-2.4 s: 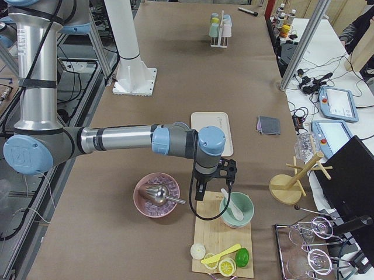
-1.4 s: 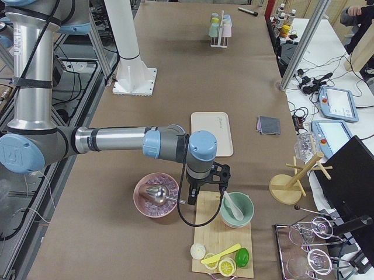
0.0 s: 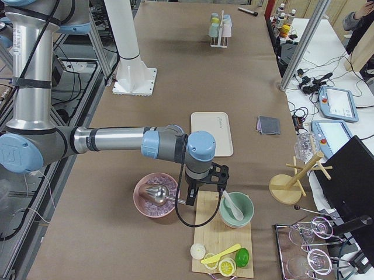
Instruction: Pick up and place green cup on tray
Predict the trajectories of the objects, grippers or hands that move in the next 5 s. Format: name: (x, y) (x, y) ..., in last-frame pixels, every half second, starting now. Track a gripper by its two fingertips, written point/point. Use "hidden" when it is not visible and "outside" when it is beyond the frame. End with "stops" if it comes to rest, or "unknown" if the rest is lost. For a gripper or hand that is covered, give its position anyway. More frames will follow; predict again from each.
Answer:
cream rectangular tray: (212, 134) (212, 134) (212, 134) (212, 134) (212, 134) (212, 134) (212, 134) (212, 134) (212, 134) (214, 131) (218, 127)
robot's left gripper: outside outside/(207, 5) outside/(199, 7) outside/(192, 6) (212, 1)/(203, 9) (217, 10)/(207, 13) (215, 17)/(205, 16) (213, 24)/(205, 21) (212, 29)/(205, 24) stops
robot's right gripper: (196, 180)/(192, 201) (194, 174)/(190, 195) (199, 151)/(194, 171) (200, 145)/(200, 163) (211, 150)/(212, 166) (213, 148)/(214, 164) (210, 149)/(211, 163) (209, 152)/(209, 161) (208, 154)/(208, 160) (208, 157)/(208, 157) (213, 151)/(213, 152)

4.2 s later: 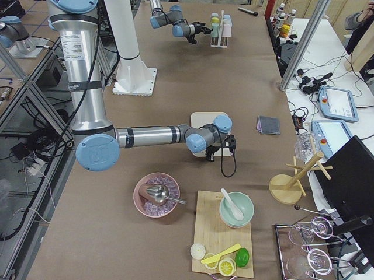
cream rectangular tray: (212, 134) (216, 130) (220, 125) (228, 112) (229, 99) (226, 86) (223, 80) (221, 81) (218, 82) (217, 83) (216, 84)
robot's left gripper: (212, 30)/(205, 25) (214, 29)/(207, 23) (214, 29)/(207, 24) (214, 30)/(207, 24) (215, 31)/(209, 25) (216, 31)/(210, 25) (216, 31)/(211, 25) stops
robot's right gripper: (208, 156)/(208, 159) (209, 155)/(209, 156) (216, 147)/(216, 148) (225, 138)/(225, 139) (237, 118)/(237, 119) (231, 103)/(231, 104) (219, 97)/(220, 98) (215, 98)/(215, 99) (213, 100)/(213, 100) stops

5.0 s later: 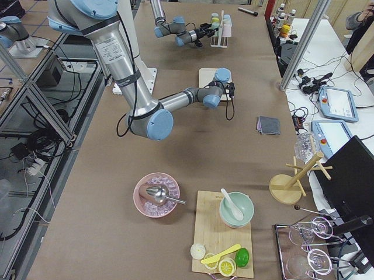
green cup: (214, 29) (215, 22) (215, 16) (215, 10) (213, 8) (207, 16) (203, 35) (205, 47) (209, 58) (212, 69) (215, 73)
robot's left gripper: (217, 29)/(214, 25) (218, 25)/(214, 21) (219, 18)/(215, 14) (218, 9)/(213, 6) (212, 3)/(207, 7) (205, 10)/(202, 18) (200, 31)/(198, 39) (202, 44)/(199, 51) (205, 57)/(202, 63) (210, 71)/(207, 77) (216, 76)/(214, 82)
robot's right gripper: (212, 100)/(212, 101) (212, 100)/(212, 101) (211, 101)/(211, 101) (211, 100)/(211, 103) (214, 94)/(214, 106) (226, 93)/(225, 106) (238, 101)/(237, 115) (239, 115)/(239, 129) (225, 130)/(227, 144) (205, 152)/(208, 169) (198, 174)/(202, 193)

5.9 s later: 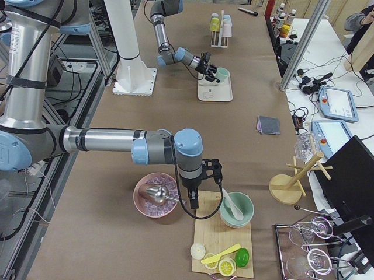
green cup: (221, 75) (220, 76) (218, 77) (217, 78) (215, 79) stops
robot's left gripper: (221, 76)/(219, 82) (219, 77)/(217, 83) (217, 78)/(216, 84) (216, 79)/(215, 85) (215, 80)/(213, 86) (213, 78)/(211, 87) (209, 75)/(206, 83) (207, 67)/(204, 75) (208, 47)/(204, 55) (224, 28)/(220, 36) (229, 7)/(227, 14)
robot's right gripper: (192, 186)/(194, 207) (195, 184)/(193, 206) (210, 167)/(207, 187) (207, 166)/(203, 185) (202, 167)/(198, 186) (201, 167)/(198, 187) (201, 167)/(198, 187) (197, 166)/(193, 186) (194, 167)/(189, 187) (191, 170)/(186, 190) (197, 172)/(191, 192)

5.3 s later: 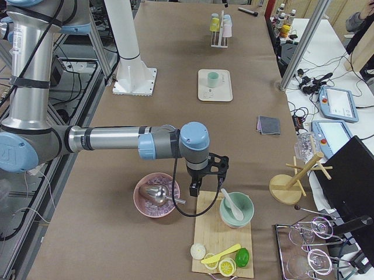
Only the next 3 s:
robot's left gripper: outside/(224, 2) outside outside outside stops

